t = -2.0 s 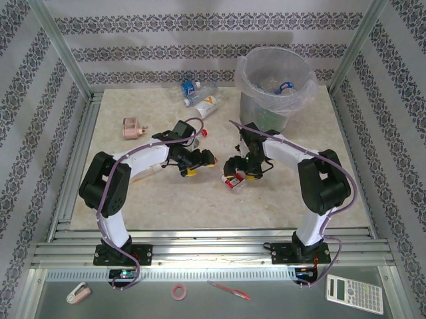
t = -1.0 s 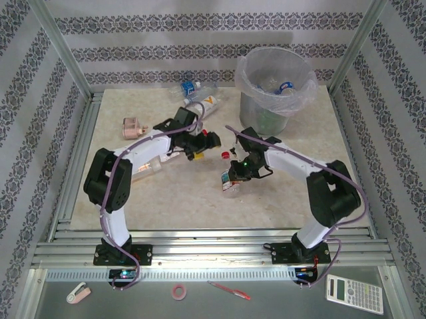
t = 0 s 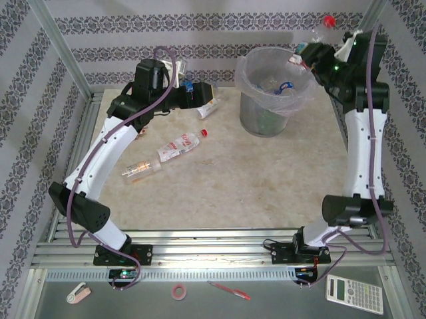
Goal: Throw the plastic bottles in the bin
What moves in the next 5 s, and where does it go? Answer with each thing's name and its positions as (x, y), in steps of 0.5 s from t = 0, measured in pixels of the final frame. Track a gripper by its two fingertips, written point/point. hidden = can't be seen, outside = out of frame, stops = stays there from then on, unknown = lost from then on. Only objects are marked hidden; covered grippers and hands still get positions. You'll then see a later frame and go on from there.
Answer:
small red-capped bottle with red and teal label: (309, 47) (284, 66) (277, 64) stops
large red-capped cola bottle with white label: (181, 146) (181, 146) (181, 146) (181, 147) (180, 149) (189, 150) (203, 149) (217, 149) (222, 147) (245, 151) (281, 128)
robot's left gripper: (191, 95)/(211, 92) (168, 131)/(189, 124) (158, 145)/(180, 146) (162, 144)/(181, 152) (168, 149)/(183, 154) (184, 154)/(188, 155) (211, 153)/(215, 153) (222, 159)/(225, 159) (225, 156)/(228, 156) (223, 143)/(236, 144) (193, 115)/(211, 119)
robot's right gripper: (303, 53)/(310, 64) (288, 81)/(299, 97) (256, 131)/(271, 144) (245, 140)/(261, 151) (241, 142)/(256, 153) (228, 151)/(244, 161) (219, 145)/(231, 151) (228, 142)/(236, 145) (230, 139)/(232, 140) (249, 142)/(249, 142) (292, 148)/(293, 149)

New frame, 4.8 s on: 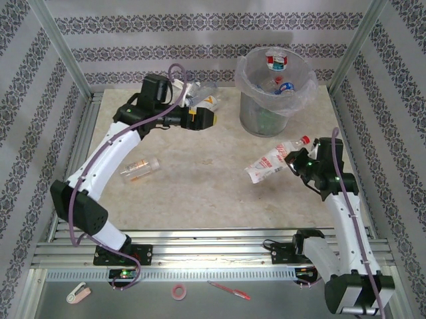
large red-capped cola bottle with white label: (276, 160) (289, 79) (285, 74) (278, 84) stops
robot's left gripper: (200, 117)/(216, 120) (184, 119)/(204, 122) (178, 131)/(198, 130) (183, 127)/(203, 125) (186, 114)/(207, 117) (188, 114)/(208, 119) (189, 115)/(207, 120) (194, 117)/(208, 120) (198, 120)/(204, 121) (197, 126)/(202, 127) (201, 138)/(205, 139)
robot's right gripper: (285, 158)/(286, 159) (308, 44)/(316, 56) (298, 66)/(310, 82) (294, 90)/(309, 108) (277, 107)/(292, 119) (263, 111)/(279, 122) (263, 112)/(278, 124) (260, 120)/(275, 131) (259, 124)/(274, 135) (259, 128)/(274, 138) (257, 127)/(272, 137)

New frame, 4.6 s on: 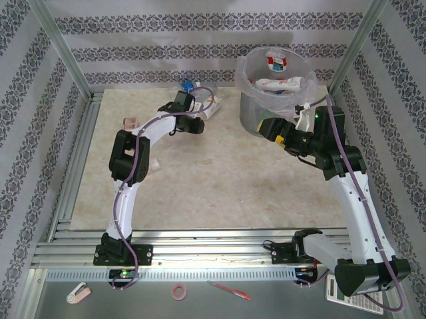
bottle with white and orange label: (210, 108) (210, 108) (210, 108) (211, 108) (211, 107) (212, 107) (210, 117) (210, 129) (216, 139) (225, 145) (233, 149)
robot's left gripper: (196, 128)/(201, 129) (201, 140)/(205, 141) (201, 122)/(212, 125) (200, 105)/(220, 110) (193, 109)/(211, 115) (198, 111)/(206, 114) (195, 123)/(204, 126) (193, 133)/(202, 136) (200, 147)/(209, 151) (206, 151)/(215, 155) (216, 156)/(224, 160)
robot's right gripper: (259, 128)/(274, 138) (257, 127)/(272, 137) (256, 127)/(271, 138) (256, 128)/(270, 140) (253, 131)/(268, 142) (251, 129)/(266, 141) (250, 127)/(265, 138) (250, 130)/(265, 141) (251, 138)/(266, 150) (251, 143)/(266, 155) (245, 144)/(259, 158)

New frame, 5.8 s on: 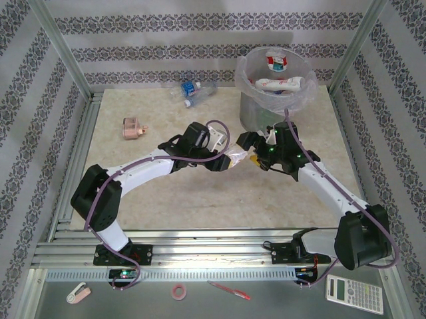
bottle with white and orange label: (237, 152) (241, 155) (244, 155) (249, 162) (265, 172) (281, 164) (289, 135) (290, 154) (292, 142) (293, 109) (294, 83)
robot's left gripper: (221, 158)/(229, 163) (225, 162)/(233, 166) (227, 163)/(235, 167) (229, 158)/(245, 168) (229, 145)/(244, 156) (224, 131)/(241, 142) (214, 124)/(233, 134) (204, 121)/(225, 130) (196, 118)/(218, 125) (190, 124)/(212, 128) (181, 110)/(202, 110)
robot's right gripper: (237, 143)/(250, 157) (238, 140)/(249, 153) (242, 142)/(249, 150) (244, 148)/(251, 155) (265, 156)/(271, 165) (286, 149)/(292, 160) (293, 119)/(299, 130) (291, 160)/(297, 171) (310, 47)/(317, 66) (292, 56)/(301, 78) (295, 70)/(306, 89)

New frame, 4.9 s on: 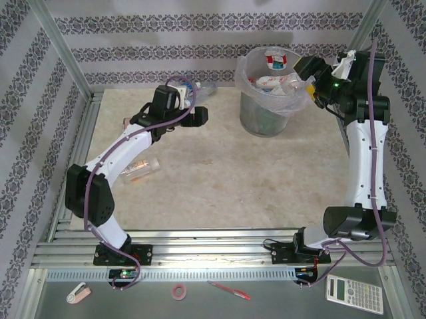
slim clear bottle with pink logo: (201, 94) (201, 94) (201, 94) (201, 94) (201, 94) (204, 95) (203, 97) (202, 108) (209, 122) (219, 128) (223, 139)
clear bottle with blue label and white cap: (184, 89) (184, 89) (184, 89) (184, 89) (184, 89) (186, 92) (187, 95) stops
robot's left gripper: (183, 114)/(204, 114) (174, 103)/(194, 101) (181, 101)/(198, 98) (182, 105)/(198, 103) (183, 106)/(198, 102) (190, 104)/(199, 100) (192, 105)/(199, 102) (189, 116)/(196, 114) (194, 135)/(201, 134) (203, 139)/(209, 139) (205, 144)/(209, 145)
robot's right gripper: (296, 68)/(307, 88) (288, 79)/(300, 97) (261, 92)/(275, 108) (254, 97)/(268, 113) (253, 100)/(267, 115) (253, 103)/(267, 118) (253, 104)/(267, 119) (253, 105)/(266, 120) (242, 117)/(257, 131) (222, 132)/(240, 145) (216, 126)/(232, 140)

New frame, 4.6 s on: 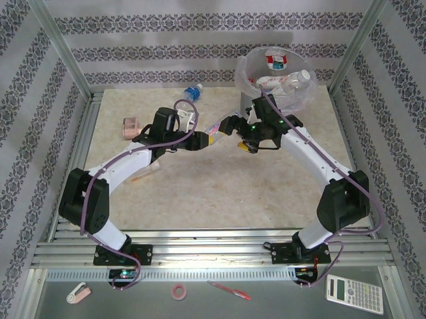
slim clear bottle with pink logo: (220, 128) (223, 141) (234, 157) (256, 179) (272, 193) (280, 201) (278, 183) (286, 139) (294, 94) (292, 62) (256, 75)
robot's left gripper: (204, 139)/(210, 140) (206, 147)/(208, 148) (204, 155)/(206, 156) (195, 172)/(204, 172) (194, 165)/(209, 166) (195, 159)/(211, 161) (194, 148)/(211, 152) (195, 141)/(213, 144) (194, 139)/(212, 142) (186, 139)/(206, 141) (165, 137)/(187, 134)
robot's right gripper: (221, 132)/(238, 145) (215, 124)/(231, 138) (216, 139)/(232, 152) (226, 154)/(246, 165) (262, 172)/(284, 183) (267, 195)/(285, 206) (269, 181)/(280, 188) (287, 170)/(296, 178) (291, 164)/(298, 172) (291, 32)/(302, 50) (283, 54)/(297, 73)

